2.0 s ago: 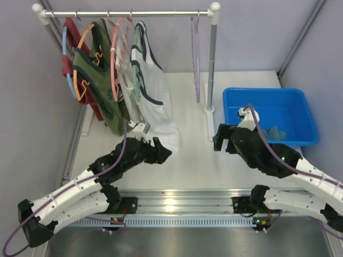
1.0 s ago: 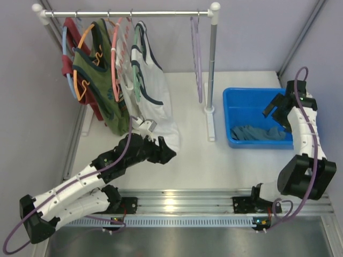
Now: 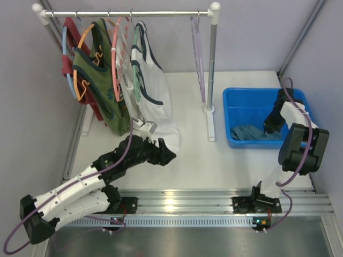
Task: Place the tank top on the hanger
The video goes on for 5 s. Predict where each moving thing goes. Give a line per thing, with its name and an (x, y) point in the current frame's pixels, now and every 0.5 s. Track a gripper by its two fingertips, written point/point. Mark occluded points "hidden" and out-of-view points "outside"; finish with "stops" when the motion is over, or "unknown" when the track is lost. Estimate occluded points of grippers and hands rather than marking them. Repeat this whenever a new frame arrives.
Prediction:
teal tank top: (257, 133) (274, 116) (263, 102) (251, 93) (207, 135) (176, 169) (172, 173) (170, 175) (170, 175) (171, 173) (175, 160)
robot's left gripper: (164, 152)/(175, 155) (164, 151)/(175, 154) (164, 148)/(175, 152) (163, 146)/(174, 150) (157, 142)/(169, 146) (133, 141)/(147, 139) (146, 147)/(161, 147) (163, 153)/(177, 155) (172, 153)/(174, 153) (168, 148)/(168, 148) (156, 138)/(156, 138)
robot's right gripper: (266, 133)/(267, 133) (283, 96)/(284, 96) (287, 62)/(287, 62) (267, 57)/(268, 57) (211, 102)/(211, 102) (160, 160)/(164, 159) (174, 157)/(187, 156) (198, 153)/(205, 154) (191, 155)/(198, 156) (194, 156)/(195, 156) (207, 146)/(207, 146)

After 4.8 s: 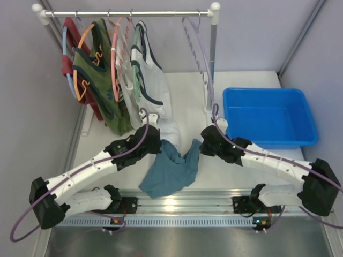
teal tank top: (172, 169) (180, 142) (193, 118) (189, 119) (190, 144) (191, 159) stops
robot's left gripper: (160, 143)/(160, 143) (149, 122)/(149, 122) (146, 88)/(146, 88) (144, 92)/(144, 92) (158, 163)/(158, 163) (156, 162)/(165, 163) (160, 152)/(168, 153) (167, 145)/(176, 147) stops
robot's right gripper: (201, 148)/(201, 148) (222, 131)/(222, 131) (243, 89)/(244, 89) (235, 94)/(236, 94) (214, 170)/(214, 170) (205, 173)/(213, 174) (211, 164)/(221, 166) (219, 143)/(231, 143) (227, 78)/(243, 78) (201, 62)/(216, 58) (199, 62)/(211, 59)

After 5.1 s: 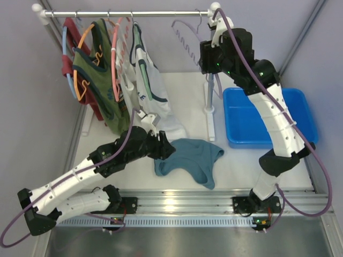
lilac plastic hanger: (200, 53) (200, 54) (203, 51) (203, 43) (203, 48) (209, 77) (215, 118) (220, 146) (224, 157) (220, 164) (211, 167)
robot's left gripper: (166, 147)/(175, 149) (166, 147)/(174, 149) (165, 147)/(174, 150) (165, 148)/(173, 150) (163, 147)/(172, 150) (155, 152)/(165, 153) (153, 167)/(161, 167) (154, 167)/(159, 167) (155, 165)/(160, 166) (156, 164)/(156, 164) (157, 161)/(157, 161)
robot's right gripper: (200, 62)/(211, 59) (205, 60)/(208, 59) (207, 59)/(209, 58) (207, 51)/(209, 51) (208, 53)/(210, 53) (212, 80)/(214, 80) (227, 128)/(228, 127) (231, 151)/(232, 150) (232, 160)/(233, 160) (230, 167)/(231, 166) (225, 172)/(226, 171)

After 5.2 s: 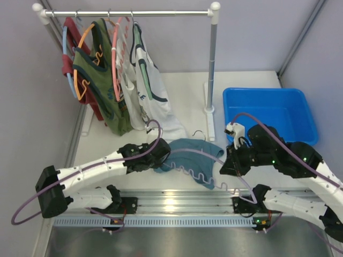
teal tank top: (191, 159) (190, 159) (189, 159) (188, 159) (188, 159) (186, 160) stops
lilac plastic hanger: (207, 168) (198, 165) (193, 161) (192, 159) (191, 159) (184, 162) (178, 164) stops
robot's left gripper: (157, 161)/(157, 161) (157, 158)/(157, 158) (156, 151)/(156, 151) (158, 155)/(158, 155) (159, 153)/(159, 153) (156, 150)/(156, 150) (155, 149)/(155, 149) (156, 144)/(162, 147) (163, 146)/(171, 150) (174, 142)/(182, 146) (179, 144)/(179, 144)
robot's right gripper: (220, 171)/(221, 170) (208, 166)/(209, 165) (205, 166)/(205, 165) (205, 163)/(206, 162) (203, 163)/(204, 162) (196, 168)/(196, 166) (195, 169)/(195, 167) (192, 169)/(193, 168) (192, 167)/(193, 166) stops

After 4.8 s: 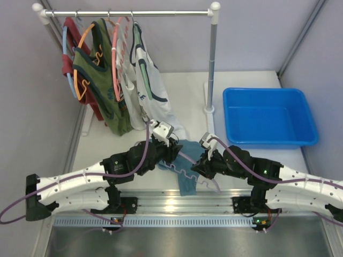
lilac plastic hanger: (176, 163) (176, 161) (175, 156) (177, 148) (179, 145) (177, 146) (175, 147) stops
robot's left gripper: (177, 142)/(182, 145) (178, 143)/(178, 143) (176, 138)/(176, 138) (179, 130)/(179, 130) (178, 129)/(178, 129) (177, 129)/(177, 129) (176, 130)/(176, 130) (172, 129)/(172, 129) (168, 131)/(168, 131) stops
robot's right gripper: (191, 167)/(192, 165) (191, 166)/(195, 162) (207, 155)/(218, 150) (195, 180)/(201, 175) (178, 195)/(184, 192) (180, 194)/(186, 191) (189, 187)/(189, 187) (202, 181)/(202, 181) (214, 173)/(214, 173) (222, 169)/(222, 169) (227, 165)/(227, 165)

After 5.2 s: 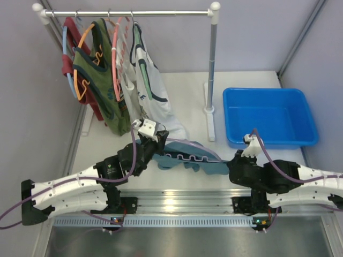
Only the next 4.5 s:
lilac plastic hanger: (174, 149) (174, 148) (174, 148) (175, 149) (179, 150) (183, 148) (187, 146) (189, 146) (194, 143) (202, 143)
robot's left gripper: (167, 131)/(167, 131) (166, 130)/(166, 130) (166, 131)/(166, 131) (169, 132)/(169, 132) (177, 132)/(177, 132) (184, 128)/(184, 128) (185, 128)/(185, 128) (188, 128)/(188, 128) (193, 121)/(193, 121) (201, 120)/(201, 120)
robot's right gripper: (229, 163)/(229, 163) (229, 161)/(229, 161) (230, 161)/(230, 161) (226, 159)/(227, 159) (210, 143)/(211, 143) (206, 137)/(207, 137) (204, 136)/(217, 128) (216, 152)/(226, 139) (210, 152)/(215, 143) (215, 147)/(216, 145)

